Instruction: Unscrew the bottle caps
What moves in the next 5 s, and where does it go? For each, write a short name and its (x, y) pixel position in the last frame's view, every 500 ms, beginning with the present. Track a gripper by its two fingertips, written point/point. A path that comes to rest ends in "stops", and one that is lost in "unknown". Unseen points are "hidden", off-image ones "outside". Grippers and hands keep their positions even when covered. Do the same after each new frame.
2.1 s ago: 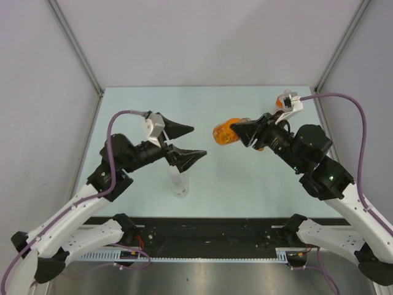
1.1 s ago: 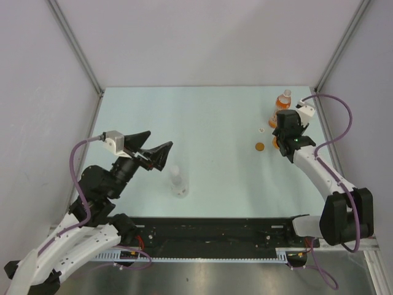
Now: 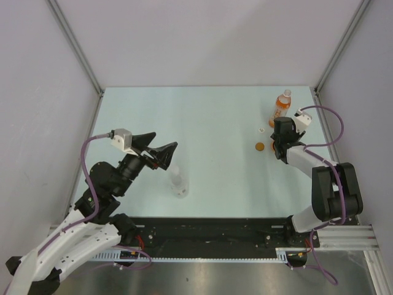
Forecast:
clear plastic bottle: (179, 183) (179, 183) (179, 183) (179, 183) (179, 183) (179, 183) (180, 182) (187, 173) (199, 152) (200, 148) (199, 152)
robot's left gripper: (157, 133)/(177, 141) (158, 133)/(178, 142) (159, 133)/(178, 143) (142, 125)/(165, 127) (129, 140)/(149, 130) (129, 145)/(148, 135) (129, 146)/(148, 136) (143, 136)/(163, 133) (181, 125)/(191, 142) (197, 132)/(201, 153) (206, 136)/(206, 160)
robot's right gripper: (281, 134)/(290, 140) (279, 134)/(292, 144) (275, 131)/(293, 142) (239, 132)/(262, 135) (177, 165)/(197, 152) (164, 174)/(182, 160) (170, 168)/(177, 163) (192, 146)/(200, 142) (229, 114)/(235, 115) (223, 118)/(225, 119) (220, 120)/(222, 120)

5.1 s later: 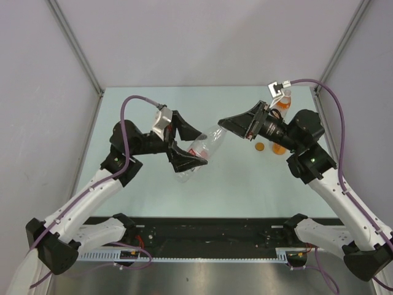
clear plastic bottle: (199, 153) (199, 157) (201, 155) (201, 150) (201, 143) (201, 144) (201, 145) (200, 145) (203, 156) (205, 169) (202, 182)
white bottle cap: hidden hidden hidden (219, 120) (216, 114) (216, 115) (216, 116) hidden hidden (228, 143) (230, 164)
robot's left gripper: (207, 138)/(208, 161) (212, 147)/(212, 164) (213, 151)/(213, 162) (210, 145)/(213, 157) (206, 136)/(214, 147) (204, 136)/(214, 146) (205, 137)/(215, 147) (204, 137)/(213, 148) (212, 147)/(216, 160) (218, 170)/(212, 185) (216, 185)/(204, 197)
robot's right gripper: (220, 121)/(222, 121) (215, 124)/(218, 123) (213, 127)/(219, 123) (219, 125)/(232, 122) (216, 124)/(232, 122) (212, 114)/(225, 114) (211, 113)/(221, 114) (212, 114)/(218, 114) (216, 121)/(221, 117) (224, 149)/(224, 139) (228, 171)/(225, 159)

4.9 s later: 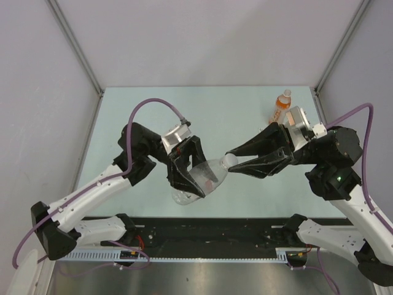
clear plastic bottle: (202, 181) (201, 186) (205, 181) (203, 156) (197, 138) (198, 140) (200, 143) (201, 144) (201, 146) (205, 158) (208, 175)
white bottle cap: (230, 160) (230, 172) (233, 164) (222, 126) (207, 105) hidden hidden hidden hidden (225, 127) (234, 151)
robot's left gripper: (216, 182)/(206, 194) (214, 189)/(201, 200) (217, 185)/(205, 197) (219, 153)/(219, 167) (202, 130)/(211, 142) (198, 133)/(209, 143) (200, 135)/(212, 145) (202, 137)/(213, 147) (203, 137)/(214, 148) (216, 150)/(219, 165) (222, 175)/(213, 188)
robot's right gripper: (226, 165)/(224, 154) (228, 177)/(224, 165) (229, 178)/(224, 162) (222, 162)/(224, 133) (221, 131)/(233, 115) (214, 115)/(230, 110) (213, 111)/(224, 110) (211, 112)/(219, 111) (211, 113)/(217, 112) (219, 127)/(223, 120) (228, 157)/(228, 145)

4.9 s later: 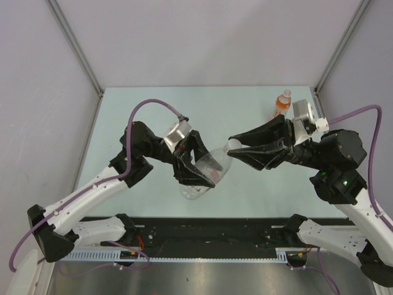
clear plastic bottle: (208, 171) (206, 182) (206, 183) (201, 153) (191, 125) (169, 128) (153, 132) (153, 134) stops
white bottle cap: (233, 146) (237, 165) (242, 172) (244, 160) (246, 119) hidden hidden hidden hidden hidden hidden
robot's left gripper: (222, 169)/(215, 183) (219, 184)/(207, 194) (217, 188)/(206, 194) (215, 158)/(207, 162) (201, 122)/(204, 128) (161, 120)/(172, 122) (154, 128)/(165, 129) stops
robot's right gripper: (226, 149)/(227, 139) (231, 172)/(229, 159) (237, 180)/(233, 168) (237, 164)/(237, 152) (239, 121)/(244, 114) (237, 138)/(244, 137) (227, 146)/(233, 147) (223, 150)/(229, 150) stops

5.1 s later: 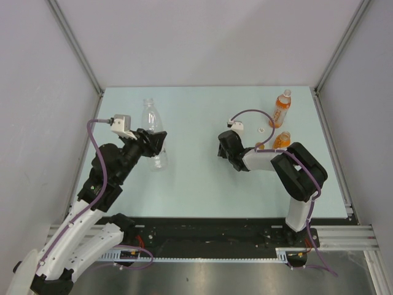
clear plastic bottle: (154, 135) (154, 135) (161, 135) (189, 148) (202, 157) (203, 157) (205, 153) (207, 147) (220, 132) (228, 118) (228, 121)
robot's left gripper: (155, 130)/(165, 131) (155, 130)/(165, 131) (163, 131)/(173, 133) (202, 147)/(204, 156) (211, 153)/(213, 163) (212, 152)/(214, 163) (212, 152)/(214, 162) (205, 141)/(214, 158) (151, 121)/(171, 131) (151, 130)/(173, 134) (150, 130)/(172, 134)
robot's right gripper: (222, 149)/(228, 150) (219, 149)/(231, 150) (218, 124)/(233, 126) (220, 118)/(230, 114) (216, 127)/(223, 121) (212, 133)/(218, 129) (214, 132)/(218, 129) (217, 129)/(221, 126) (227, 110)/(235, 110) (230, 102)/(238, 102) (229, 105)/(237, 105)

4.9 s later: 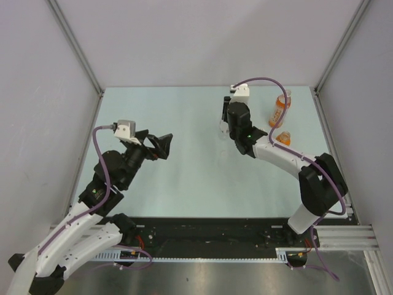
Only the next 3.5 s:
robot's right gripper: (228, 105)/(236, 105) (230, 104)/(237, 104) (229, 106)/(237, 106) (226, 107)/(239, 107) (224, 108)/(240, 108) (223, 109)/(239, 109) (222, 108)/(239, 108) (230, 109)/(251, 109)

